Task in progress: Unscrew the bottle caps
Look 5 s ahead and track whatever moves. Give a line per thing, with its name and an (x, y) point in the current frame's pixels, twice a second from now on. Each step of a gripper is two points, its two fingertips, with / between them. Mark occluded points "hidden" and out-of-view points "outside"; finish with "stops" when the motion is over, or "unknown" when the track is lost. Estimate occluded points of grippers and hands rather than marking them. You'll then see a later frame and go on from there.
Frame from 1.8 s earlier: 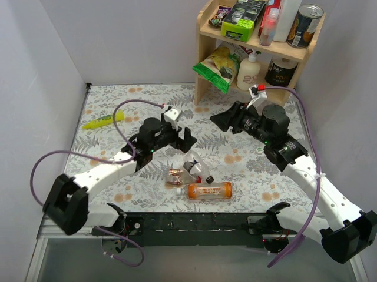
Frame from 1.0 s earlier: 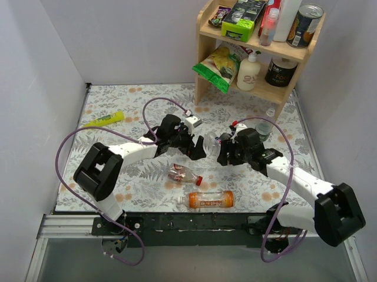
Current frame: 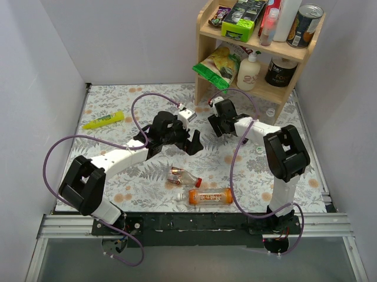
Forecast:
clear Pepsi bottle: (234, 130) (227, 135) (219, 144) (212, 153) (211, 158) (214, 160) (205, 148) (199, 138) stops
black bottle cap: (244, 140) (236, 147) (232, 156) (229, 165) (229, 169) (232, 171) (224, 155) (220, 141) stops
robot's left gripper: (190, 136)/(204, 147) (189, 138)/(202, 150) (186, 130)/(194, 141) (198, 144)/(201, 153) (204, 151)/(205, 156) (206, 154)/(207, 158) (193, 140)/(196, 142) (189, 134)/(191, 137) stops
robot's right gripper: (220, 131)/(233, 124) (220, 137)/(227, 133) (205, 140)/(209, 133) (205, 157)/(207, 150) (203, 163)/(205, 156) (204, 166)/(207, 155) (216, 149)/(224, 139) (225, 139)/(232, 142) (219, 133)/(222, 137) (217, 134)/(218, 137) (217, 134)/(218, 136)

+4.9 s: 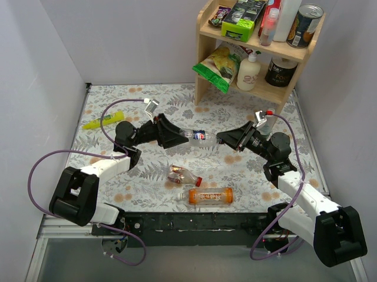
clear Pepsi bottle: (198, 138) (199, 140) (199, 141) (199, 140) (199, 141) (204, 136) (207, 142) (208, 152) (208, 160) (207, 163) (206, 158)
robot's left gripper: (189, 134)/(189, 138) (189, 136)/(189, 141) (190, 137)/(189, 141) (189, 136)/(188, 141) (189, 138)/(189, 142) (184, 123)/(191, 132) (193, 135)/(203, 153) (202, 145)/(210, 165) (210, 160)/(214, 170) (212, 167)/(211, 174) (211, 158)/(213, 166)
robot's right gripper: (217, 134)/(218, 136) (217, 135)/(218, 137) (217, 135)/(218, 137) (218, 138)/(219, 141) (218, 139)/(218, 141) (223, 134)/(226, 135) (223, 133)/(227, 133) (219, 142)/(223, 142) (215, 149)/(218, 148) (214, 151)/(215, 148) (214, 142)/(219, 138)

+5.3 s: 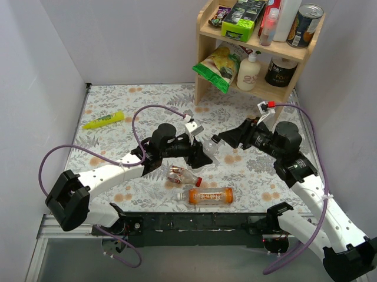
clear Pepsi bottle: (206, 152) (205, 151) (204, 150) (203, 152) (200, 157) (198, 164) (199, 159) (201, 149) stops
black bottle cap: (216, 139) hidden hidden hidden hidden hidden (206, 143) (208, 134) hidden hidden (207, 136)
robot's left gripper: (207, 152)/(212, 160) (205, 149)/(212, 157) (205, 149)/(212, 157) (208, 152)/(212, 161) (208, 158)/(206, 166) (205, 171)/(200, 176) (207, 160)/(204, 167) (206, 150)/(210, 157) stops
robot's right gripper: (219, 134)/(226, 132) (210, 133)/(217, 134) (210, 133)/(214, 133) (210, 135)/(214, 134) (206, 140)/(207, 136) (202, 151)/(202, 145) (204, 149)/(208, 136) (211, 133)/(221, 127) (204, 133)/(214, 130) (204, 134)/(210, 132) (204, 133)/(208, 132)

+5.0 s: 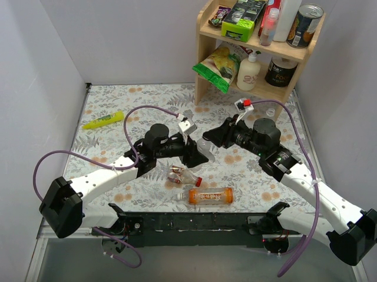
clear Pepsi bottle: (201, 150) (200, 157) (199, 163) (199, 160) (199, 149) (201, 146) (201, 146) (202, 149) (203, 151) (204, 155) (205, 164)
black bottle cap: (207, 136) (205, 140) hidden (206, 144) (204, 134) (205, 131) (205, 132) (207, 135) hidden hidden hidden
robot's left gripper: (204, 151)/(209, 159) (206, 157)/(206, 167) (206, 164)/(204, 173) (206, 159)/(206, 169) (203, 148)/(206, 157) (201, 145)/(207, 154) (202, 147)/(208, 155) (203, 149)/(209, 158) (204, 149)/(210, 158) (211, 156)/(212, 165) (212, 169)/(208, 178)
robot's right gripper: (204, 133)/(208, 132) (201, 142)/(203, 137) (202, 150)/(202, 144) (203, 154)/(204, 141) (209, 140)/(217, 132) (207, 136)/(213, 135) (207, 135)/(212, 133) (205, 133)/(211, 132) (204, 134)/(208, 133) (207, 138)/(210, 134) (211, 153)/(210, 146)

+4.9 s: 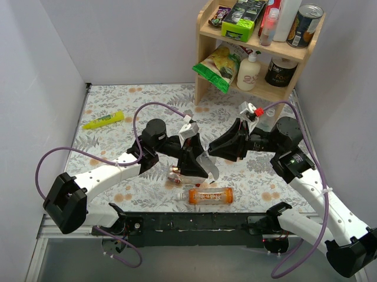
clear Pepsi bottle: (204, 164) (206, 165) (205, 164) (202, 153) (202, 145) (202, 147) (205, 149) (206, 150) (202, 146) (196, 141) (194, 139)
black bottle cap: hidden hidden (212, 151) (210, 139) (207, 131) (208, 133) hidden (211, 137) hidden hidden hidden
robot's left gripper: (212, 167)/(209, 176) (214, 168)/(208, 178) (211, 168)/(207, 177) (208, 153)/(209, 162) (201, 147)/(207, 154) (202, 147)/(208, 155) (204, 150)/(210, 158) (205, 152)/(211, 160) (212, 162)/(211, 170) (201, 143)/(204, 151) (196, 137)/(202, 144)
robot's right gripper: (209, 150)/(209, 144) (213, 154)/(211, 147) (214, 153)/(213, 140) (216, 131)/(223, 125) (210, 131)/(216, 131) (207, 132)/(212, 131) (205, 132)/(211, 132) (206, 132)/(210, 132) (208, 133)/(211, 128) (225, 128)/(230, 125) (237, 154)/(243, 154)

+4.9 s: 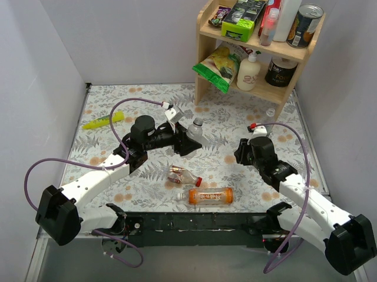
clear Pepsi bottle: (194, 139) (194, 139) (194, 139) (194, 140) (197, 144) (198, 146) (202, 144) (211, 140) (224, 136) (234, 133) (234, 133)
robot's left gripper: (197, 137)/(202, 144) (196, 137)/(202, 145) (196, 138)/(202, 146) (196, 138)/(202, 146) (199, 144)/(203, 152) (201, 146)/(204, 155) (202, 147)/(206, 156) (192, 137)/(205, 148) (186, 134)/(200, 143) stops
robot's right gripper: (235, 153)/(242, 152) (236, 156)/(242, 156) (233, 153)/(240, 153) (227, 149)/(241, 150) (210, 117)/(224, 112) (200, 130)/(208, 125) (202, 134)/(203, 133) (223, 119)/(227, 118) (234, 123)/(240, 122) (233, 124)/(239, 123) (229, 126)/(247, 125)

